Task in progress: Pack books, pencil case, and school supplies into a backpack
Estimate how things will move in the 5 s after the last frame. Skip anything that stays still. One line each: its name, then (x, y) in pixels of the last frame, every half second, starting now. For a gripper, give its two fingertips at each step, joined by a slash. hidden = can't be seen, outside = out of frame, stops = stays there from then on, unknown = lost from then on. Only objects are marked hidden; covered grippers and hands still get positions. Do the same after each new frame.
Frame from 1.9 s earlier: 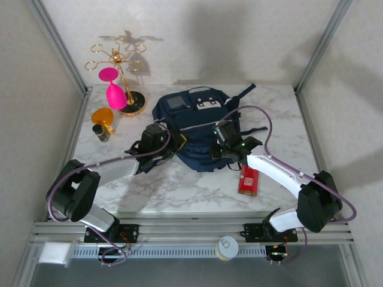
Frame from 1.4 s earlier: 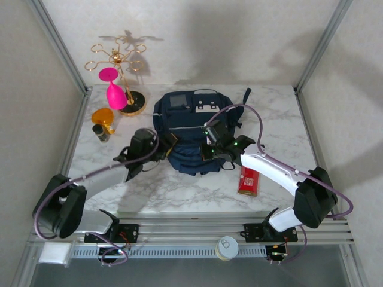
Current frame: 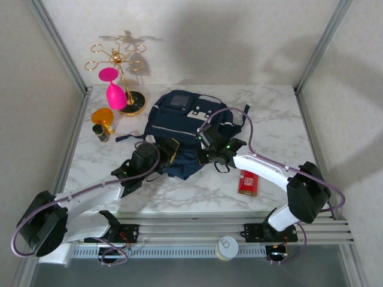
left gripper: (176, 141)/(178, 148) (174, 145)/(177, 150) (173, 146)/(175, 150) (170, 142)/(173, 145) (169, 139)/(172, 143) (168, 138)/(171, 142) (168, 137)/(171, 141) (179, 137)/(182, 142) (192, 138)/(194, 143) (196, 137)/(199, 143) (197, 137)/(200, 143)
right gripper: (199, 161)/(197, 156) (203, 158)/(202, 153) (204, 151)/(204, 146) (202, 138)/(201, 133) (202, 133)/(201, 128) (204, 132)/(203, 128) (205, 132)/(204, 129) (201, 134)/(199, 130) (197, 135)/(194, 131) stops

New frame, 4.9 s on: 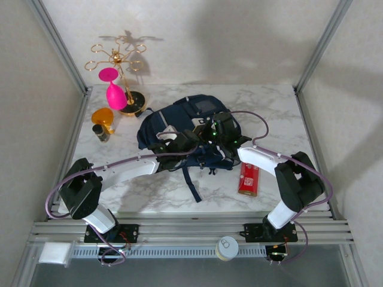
left gripper: (200, 136)/(203, 142) (184, 141)/(187, 146) (189, 139)/(191, 145) (197, 137)/(200, 143) (200, 136)/(203, 142) (200, 133)/(203, 139) (183, 137)/(185, 142) (186, 142)/(187, 148) (187, 146)/(187, 152) (183, 149)/(184, 155) (183, 152)/(183, 158)
right gripper: (197, 135)/(194, 131) (197, 135)/(194, 131) (197, 135)/(194, 131) (197, 135)/(194, 131) (197, 135)/(194, 131) (197, 135)/(194, 131) (200, 132)/(199, 128) (203, 139)/(197, 132) (202, 143)/(195, 134) (195, 141)/(192, 136) (205, 137)/(205, 132)

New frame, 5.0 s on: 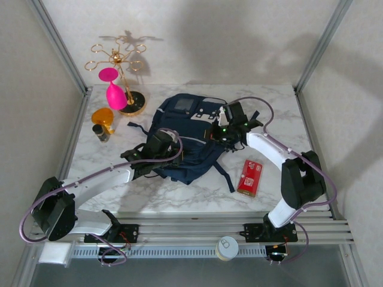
navy blue backpack: (189, 136) (190, 136) (190, 136) (191, 134) (192, 130) stops
red rectangular box: (250, 178) (250, 178) (250, 178) (250, 178) (250, 178) (250, 178) (250, 178) (249, 177) (246, 174) (246, 168) (251, 155)
left gripper: (183, 152)/(183, 158) (181, 154)/(181, 159) (181, 154)/(181, 159) (172, 152)/(172, 157) (172, 147)/(172, 152) (201, 159)/(200, 165) (235, 172)/(233, 180) (243, 173)/(241, 182) (239, 172)/(237, 180) (236, 166)/(234, 174) (223, 149)/(220, 157)
right gripper: (205, 137)/(205, 132) (212, 145)/(202, 135) (200, 148)/(193, 139) (208, 138)/(206, 132) (211, 130)/(211, 126) (241, 154)/(234, 143) (260, 180)/(248, 164) (258, 185)/(247, 170) (253, 181)/(247, 171) (248, 174)/(248, 169) (253, 162)/(254, 157)

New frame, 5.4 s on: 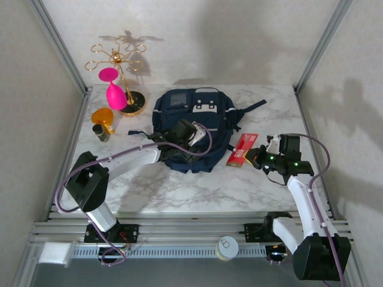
navy blue backpack: (193, 129) (193, 129) (193, 129) (193, 129) (193, 129) (195, 129) (205, 132) stops
red rectangular box: (242, 150) (240, 149) (238, 148) (236, 146) (235, 146) (232, 144) (229, 137) (220, 133) (218, 132) hidden hidden
left gripper: (197, 155)/(193, 161) (193, 154)/(188, 160) (188, 153)/(184, 158) (184, 149)/(180, 153) (184, 143)/(180, 147) (191, 143)/(187, 147) (214, 138)/(210, 143) (217, 134)/(213, 139) (217, 132)/(214, 138) (226, 123)/(226, 133) (200, 124)/(201, 131)
right gripper: (244, 157)/(247, 152) (242, 156)/(245, 151) (240, 155)/(244, 149) (238, 154)/(242, 148) (238, 153)/(242, 148) (236, 151)/(240, 146) (232, 142)/(236, 136) (219, 138)/(223, 131) (224, 133)/(226, 126) (242, 130)/(241, 124) (209, 155)/(207, 149)

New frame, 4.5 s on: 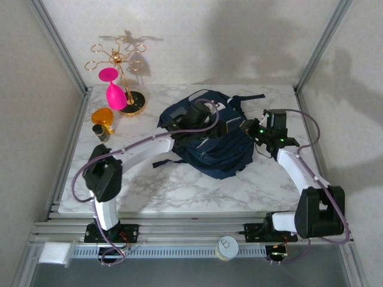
navy blue backpack: (207, 133) (207, 133) (207, 133) (207, 133) (207, 132) (207, 131) (205, 129) (204, 127) (202, 126) (199, 126) (188, 129)
left gripper: (226, 123)/(226, 133) (200, 124)/(201, 131) (190, 124)/(193, 129) (190, 127)/(193, 132) (191, 127)/(194, 132) (190, 127)/(193, 132) (187, 127)/(190, 132) (186, 129)/(189, 133) (192, 136)/(194, 141) (182, 135)/(186, 140) (161, 127)/(165, 132)
right gripper: (242, 130)/(241, 124) (209, 155)/(207, 149) (185, 154)/(187, 148) (177, 147)/(181, 142) (193, 159)/(193, 154) (202, 164)/(201, 158) (204, 160)/(203, 155) (204, 158)/(204, 152) (201, 159)/(200, 153) (202, 157)/(201, 152) (196, 158)/(195, 153)

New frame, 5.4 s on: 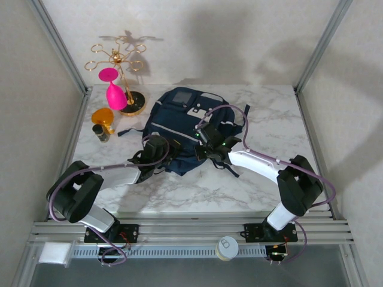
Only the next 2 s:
left gripper: (177, 141)/(181, 146) (160, 128)/(165, 134) (128, 134)/(144, 133) (99, 147)/(128, 140) (103, 136)/(131, 136)
right gripper: (197, 158)/(196, 153) (218, 138)/(218, 129) (241, 132)/(254, 128) (257, 139)/(287, 144) (255, 136)/(285, 139)

